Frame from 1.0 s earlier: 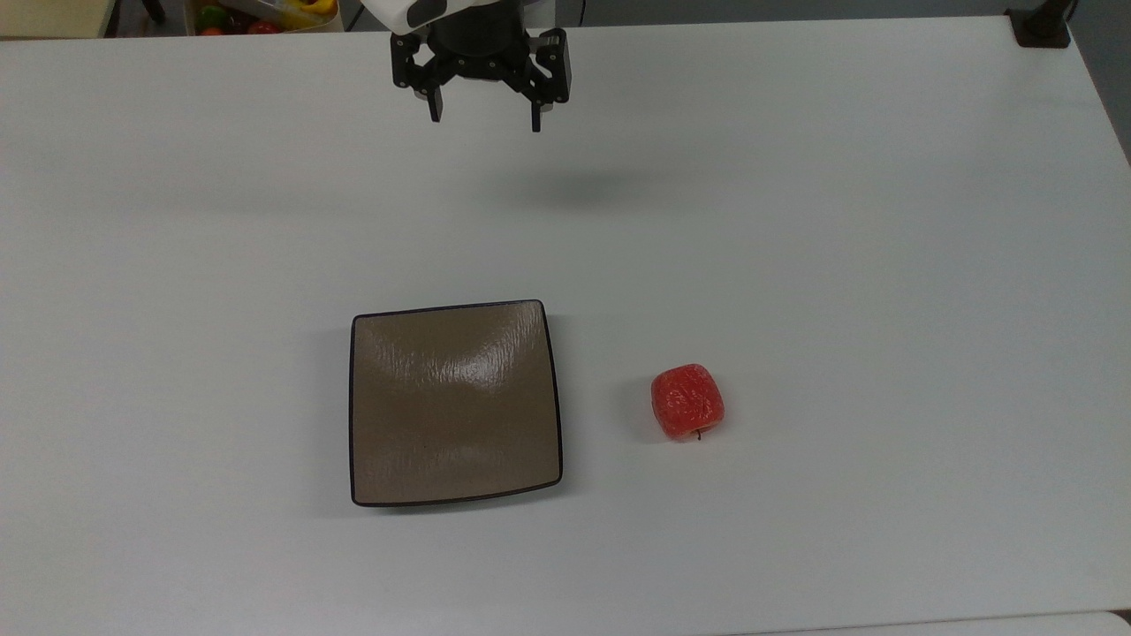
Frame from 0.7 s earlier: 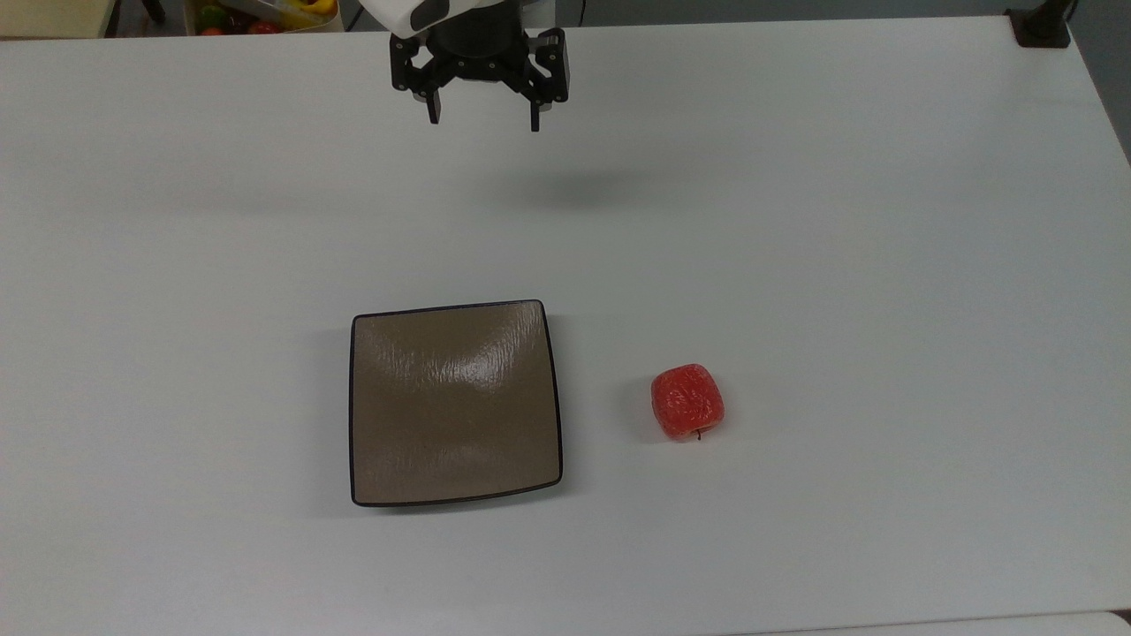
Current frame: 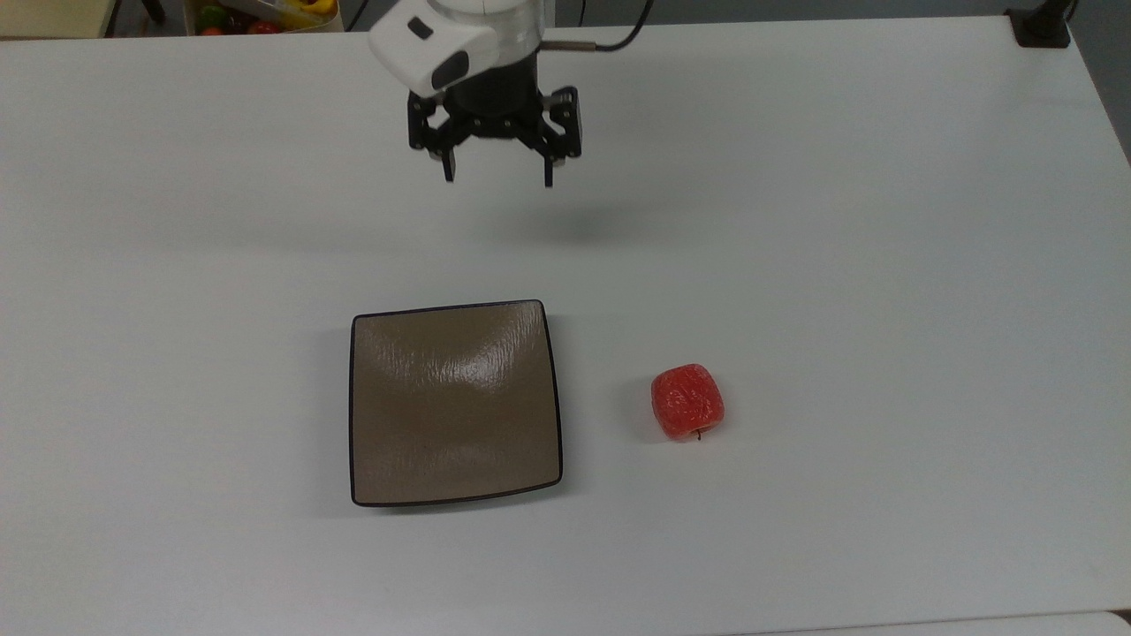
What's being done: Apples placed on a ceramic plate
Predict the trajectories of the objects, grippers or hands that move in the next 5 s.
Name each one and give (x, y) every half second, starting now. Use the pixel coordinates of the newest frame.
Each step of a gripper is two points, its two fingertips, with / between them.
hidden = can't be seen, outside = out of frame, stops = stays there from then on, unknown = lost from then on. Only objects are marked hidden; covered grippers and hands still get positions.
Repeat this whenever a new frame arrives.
red apple: (687, 401) (687, 401) (687, 401) (687, 401) (688, 402) (689, 404) (669, 408) (516, 425) (461, 414) (433, 400) (432, 402)
gripper: (455, 174)/(544, 179) (522, 267)/(613, 270) (610, 334)/(697, 325) (645, 370)/(728, 355) (651, 407)/(727, 390) (664, 411)/(719, 399) (641, 413)/(699, 405) (482, 424)/(545, 427) (430, 412)/(517, 418) (393, 371)/(483, 382) (412, 243)/(501, 253)

